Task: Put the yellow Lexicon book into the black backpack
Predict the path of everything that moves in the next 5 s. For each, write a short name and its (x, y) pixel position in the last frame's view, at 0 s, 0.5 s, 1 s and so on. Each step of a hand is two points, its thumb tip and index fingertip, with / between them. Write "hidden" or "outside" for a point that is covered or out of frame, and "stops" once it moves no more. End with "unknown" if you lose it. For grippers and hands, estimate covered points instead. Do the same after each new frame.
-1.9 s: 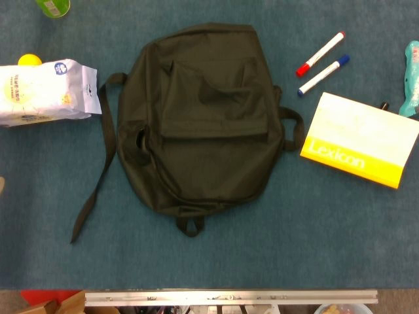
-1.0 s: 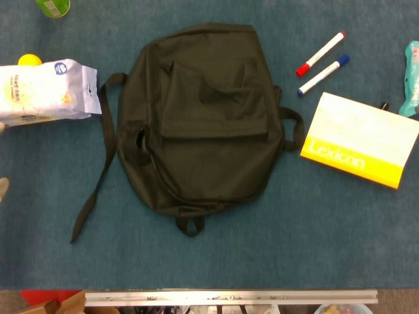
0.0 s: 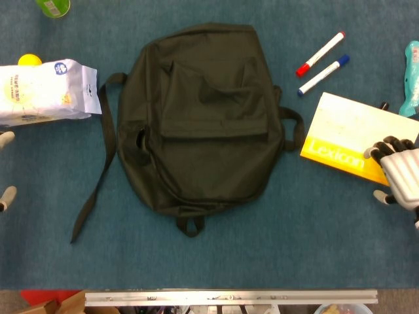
yellow and white Lexicon book: (361, 140) (361, 140) (356, 132) (359, 122) (372, 122) (368, 109) (368, 88) (380, 66) (393, 62) (399, 68) (410, 63)
left robot hand: (14, 188)/(12, 135) (14, 190)/(13, 137) (12, 190)/(11, 137) (14, 190)/(13, 137) (17, 192)/(18, 138) (19, 189)/(22, 136) (28, 184)/(36, 132) (66, 188)/(88, 140) (120, 195)/(156, 157) (151, 192)/(190, 161) (170, 193)/(204, 165)
right robot hand: (375, 192)/(365, 156) (379, 186)/(371, 150) (375, 171)/(369, 143) (386, 149)/(381, 138) (410, 138)/(405, 132) (404, 120)/(401, 115) (407, 102)/(404, 97) outside outside outside outside

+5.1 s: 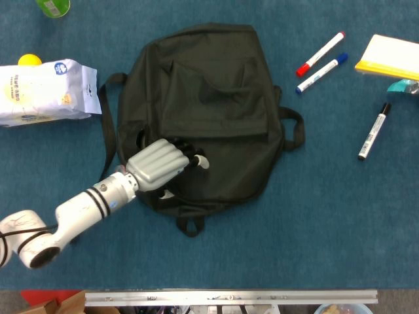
yellow and white Lexicon book: (412, 62) (418, 62) (418, 61) (415, 65) (393, 89) (346, 138) (298, 170) (268, 180) (245, 183) (237, 168) (235, 157)
left robot hand: (174, 194)/(207, 167) (194, 186)/(221, 168) (192, 177)/(203, 173) (189, 169)/(193, 170) (189, 161)/(192, 155) (197, 143)/(196, 134) (197, 127)/(195, 117) (195, 121)/(193, 110) (195, 119)/(192, 108) (190, 117)/(188, 106) (186, 116)/(184, 105)
right robot hand: outside outside outside outside outside (387, 163)/(385, 154) (328, 198)/(325, 188) (295, 212)/(292, 202) (270, 209)/(267, 201) (261, 194)/(254, 185) (256, 180)/(246, 171)

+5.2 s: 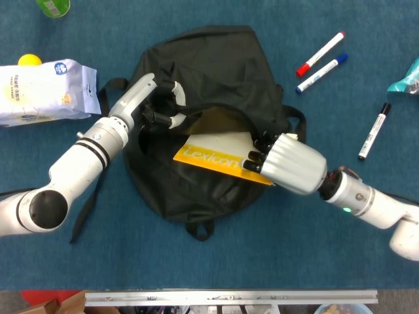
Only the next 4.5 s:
yellow and white Lexicon book: (235, 153) (232, 164) (235, 156) (231, 146) (222, 141) (216, 128) (215, 126) (217, 133) (214, 135) hidden
left robot hand: (185, 116)/(182, 105) (181, 116)/(179, 106) (179, 116)/(176, 106) (178, 117)/(175, 108) (177, 119)/(174, 110) (176, 121)/(173, 112) (177, 124)/(173, 114) (177, 125)/(174, 116) (171, 143)/(171, 134) (141, 145)/(155, 89)
right robot hand: (254, 174)/(243, 166) (249, 191)/(236, 185) (249, 183)/(236, 177) (242, 172)/(229, 165) (234, 167)/(222, 159) (232, 153)/(221, 143) (230, 153)/(221, 143) (245, 174)/(207, 137) (307, 206)/(264, 164) (361, 183)/(333, 123)

